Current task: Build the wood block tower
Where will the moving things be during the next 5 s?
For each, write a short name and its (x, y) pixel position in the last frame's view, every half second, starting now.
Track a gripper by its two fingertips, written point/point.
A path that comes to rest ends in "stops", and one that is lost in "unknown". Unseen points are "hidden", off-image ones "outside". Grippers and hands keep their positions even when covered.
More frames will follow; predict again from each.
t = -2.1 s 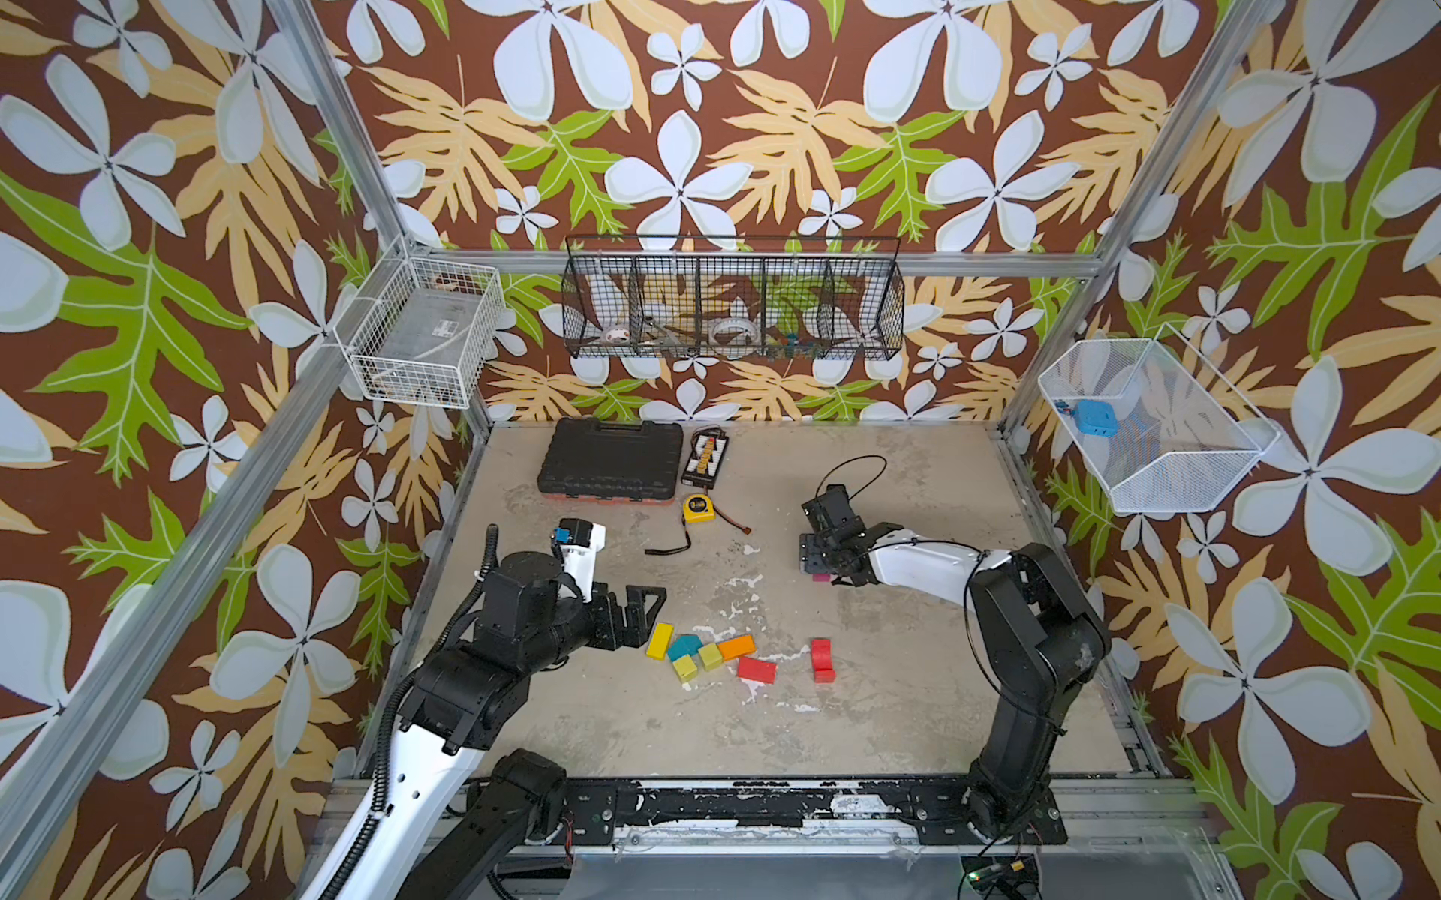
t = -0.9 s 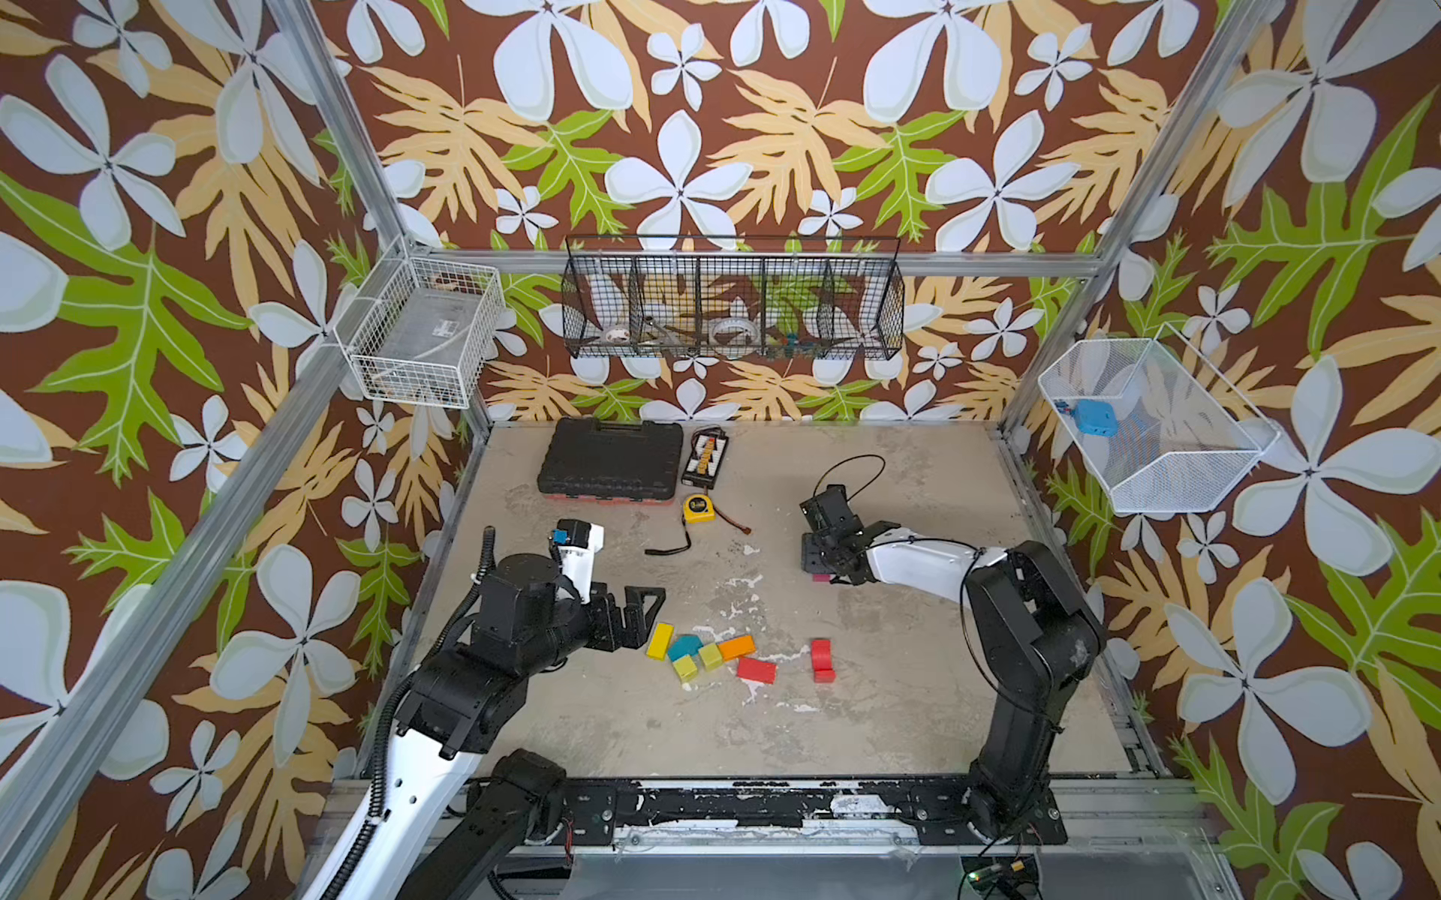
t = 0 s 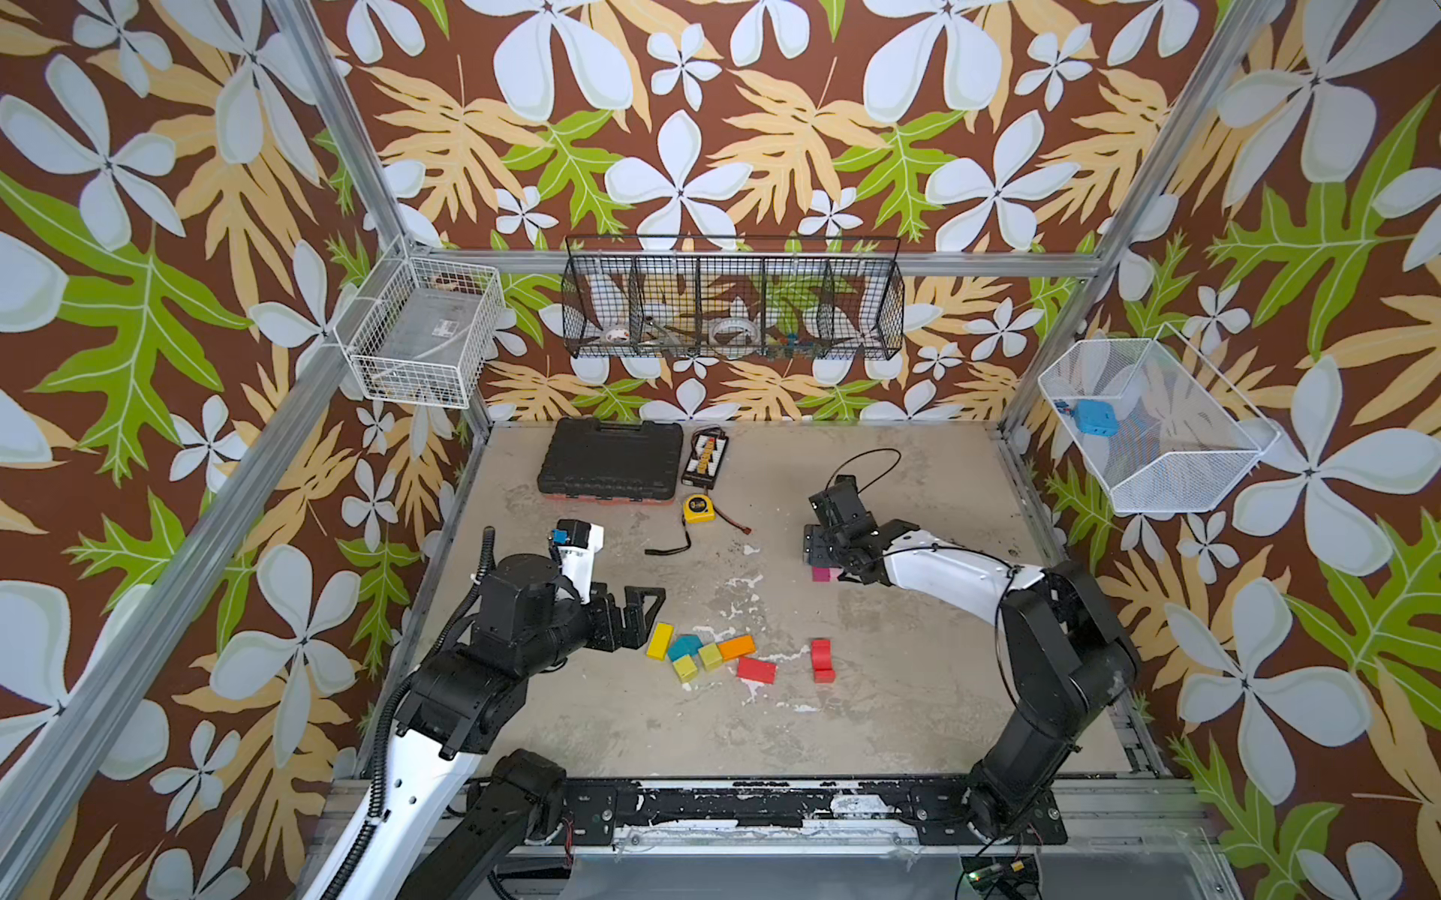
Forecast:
red arch block: (822, 659) hidden hidden (822, 657) (824, 648) (824, 648) (826, 646) (833, 621) (835, 612) (835, 612) hidden
robot's right gripper: (810, 543)/(853, 544) (785, 626)/(829, 622) (789, 679)/(835, 673) (813, 689)/(859, 684) (842, 673)/(886, 674) (849, 663)/(892, 667) (810, 668)/(862, 665) (833, 644)/(882, 648) (854, 635)/(902, 645) (822, 631)/(872, 637) (822, 624)/(875, 629)

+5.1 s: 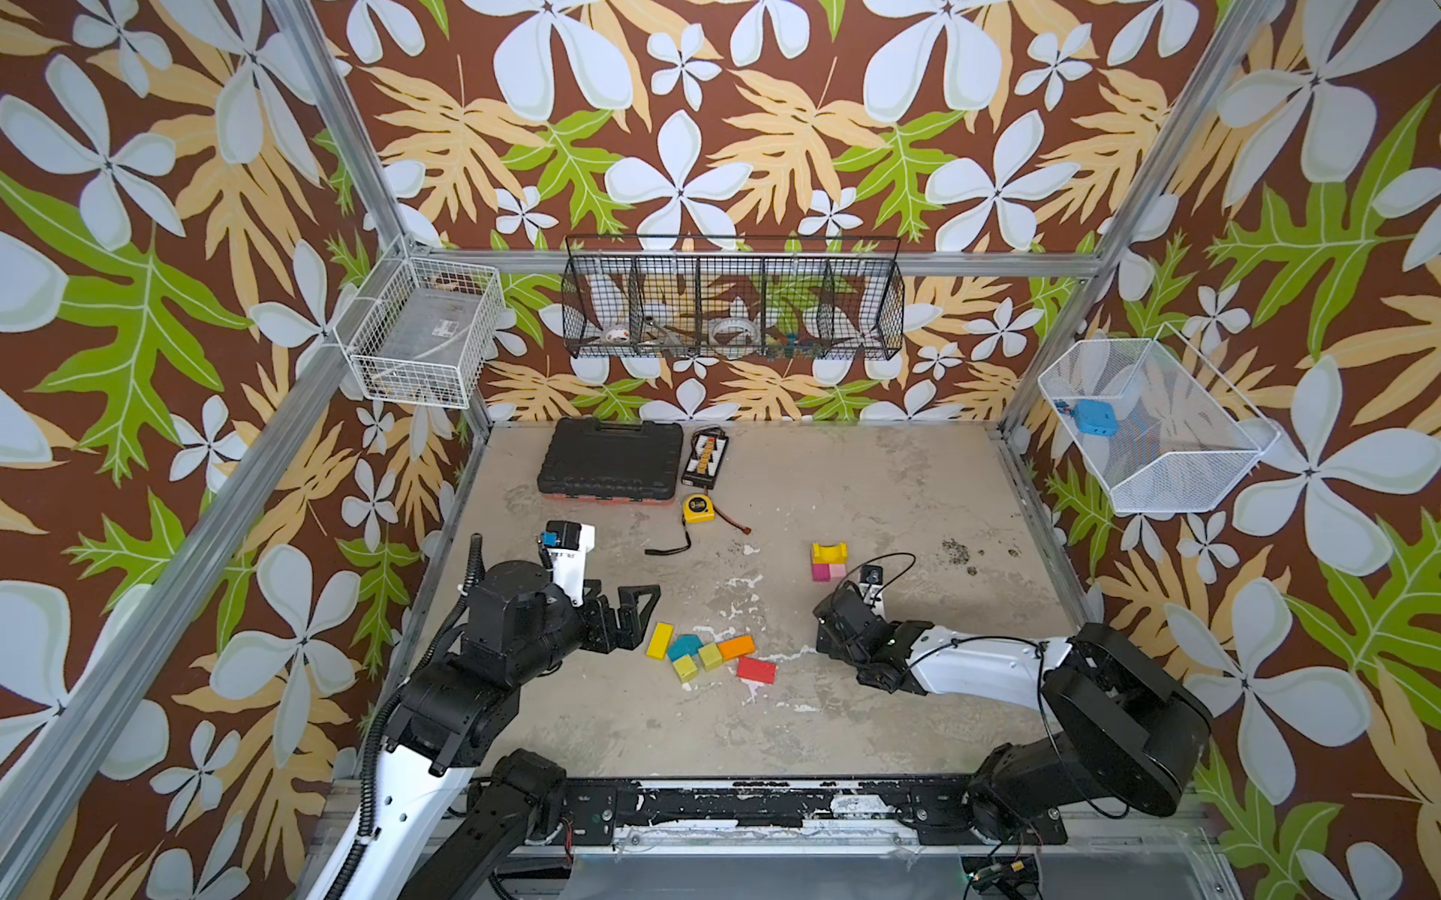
red arch block: hidden (862, 600) (869, 598) (869, 598) (870, 598) (869, 598) (859, 591) (846, 564) (823, 524) (813, 553) (824, 560)
robot's right gripper: (829, 624)/(882, 631) (863, 615)/(912, 631) (873, 612)/(912, 627) (878, 601)/(906, 611) (883, 599)/(902, 606) (886, 596)/(893, 599) (868, 587)/(872, 588) (862, 564)/(866, 564) (829, 523)/(833, 523) (823, 541)/(827, 540) (833, 542)/(837, 541)

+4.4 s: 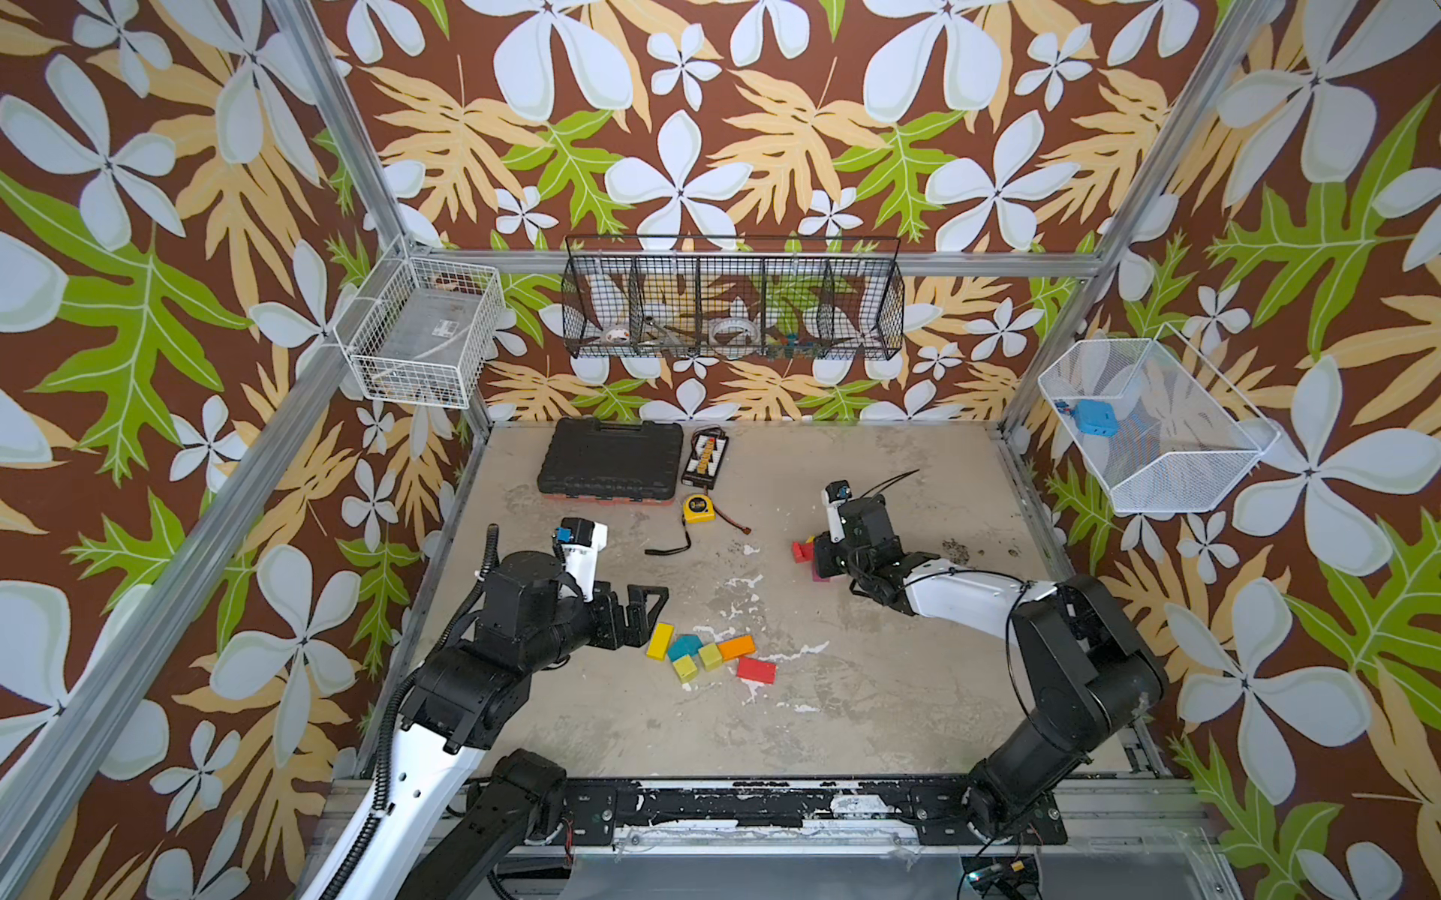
robot's right gripper: (819, 540)/(823, 539) (830, 543)/(834, 543) (847, 573)/(851, 573) (841, 569)/(845, 570) (839, 561)/(843, 561) stops

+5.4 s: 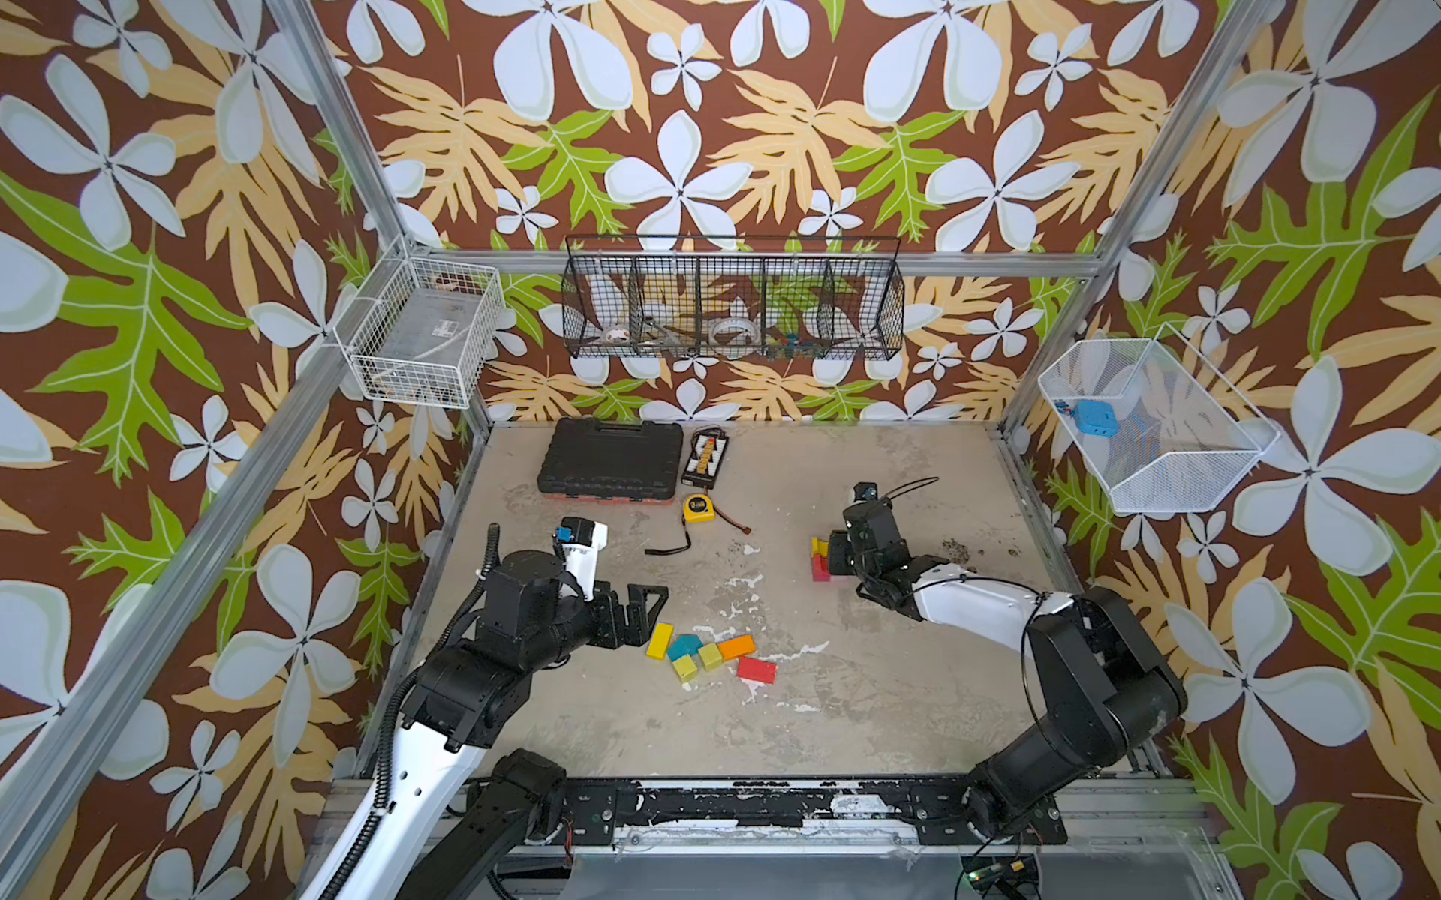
robot's right gripper: (831, 539)/(853, 540) (821, 508)/(841, 509) (813, 518)/(835, 517) (806, 528)/(829, 525) (810, 531)/(832, 528) (809, 527)/(834, 524) (836, 527)/(857, 528) (832, 533)/(847, 533) stops

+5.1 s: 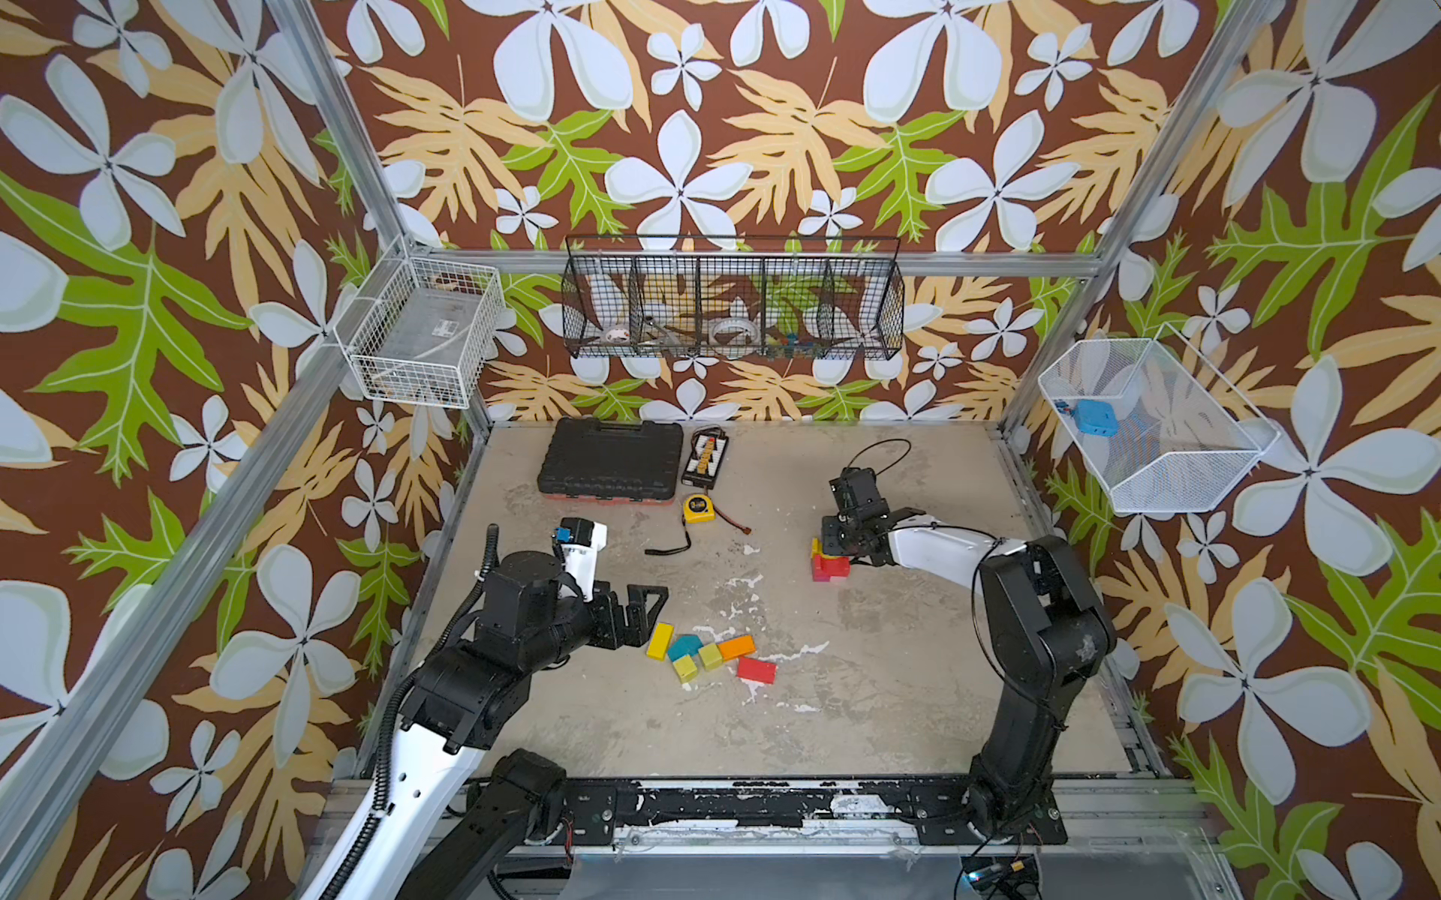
robot's right gripper: (834, 535)/(843, 535) (836, 534)/(841, 534) (836, 532)/(840, 532) (836, 533)/(840, 532) (836, 532)/(840, 532) (837, 532)/(840, 532) (832, 533)/(845, 532) (828, 524)/(856, 523) (754, 614)/(805, 604) (728, 660)/(787, 652) (720, 667)/(777, 660)

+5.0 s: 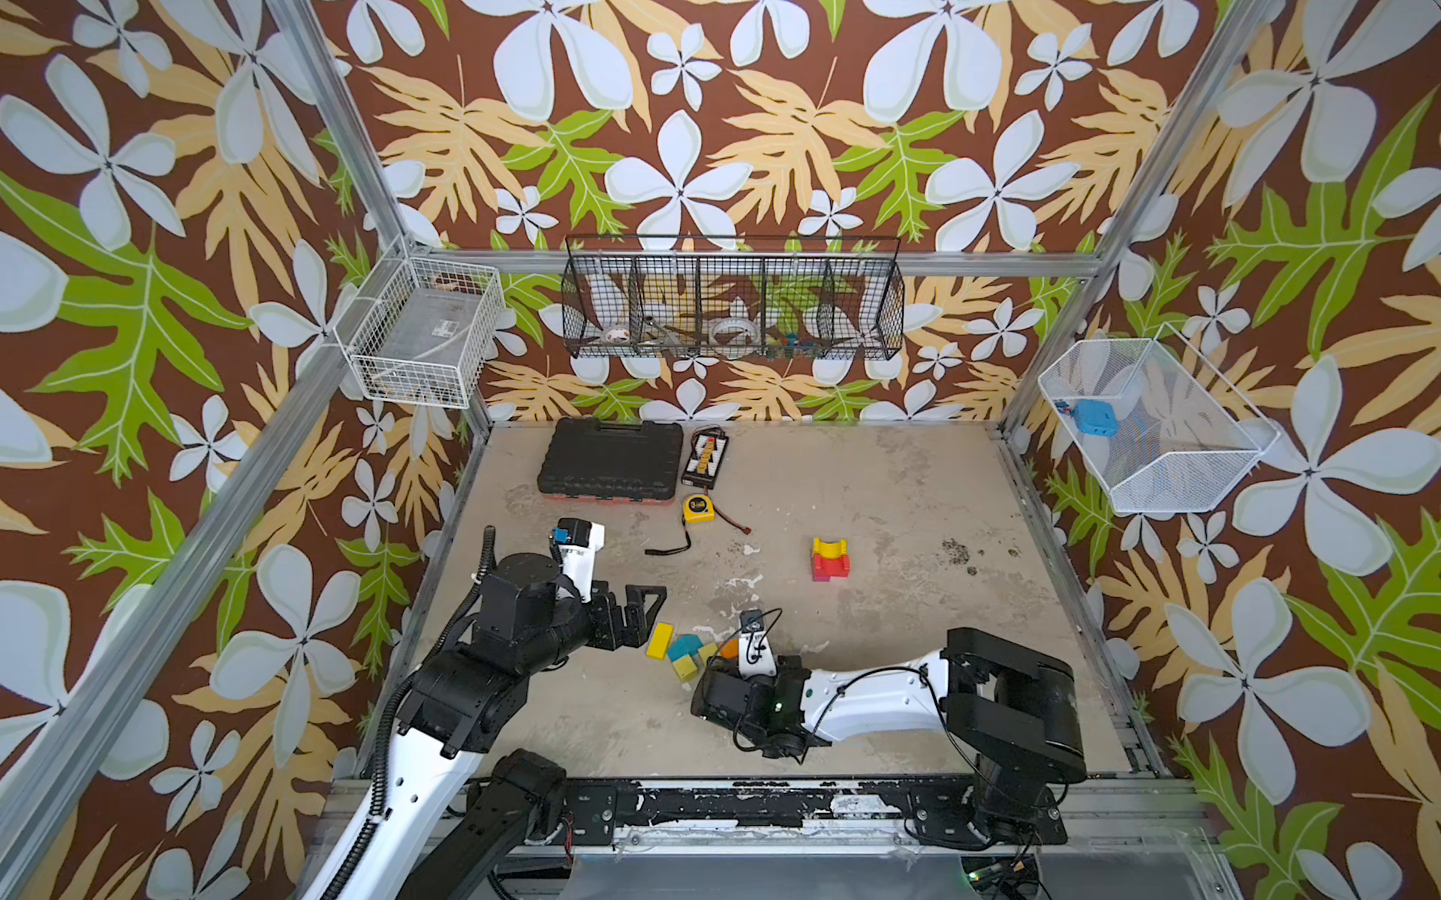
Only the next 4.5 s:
red rectangular block: hidden (761, 666) (770, 664) (777, 657) (783, 649) (795, 621) hidden hidden hidden hidden
robot's right gripper: (720, 667)/(777, 660) (749, 672)/(807, 670) (761, 672)/(814, 672) (759, 668)/(798, 668) (766, 670)/(797, 668) (796, 610)/(829, 609) (817, 568)/(848, 569) (830, 555)/(860, 556) (821, 559)/(851, 558) (817, 559)/(846, 558)

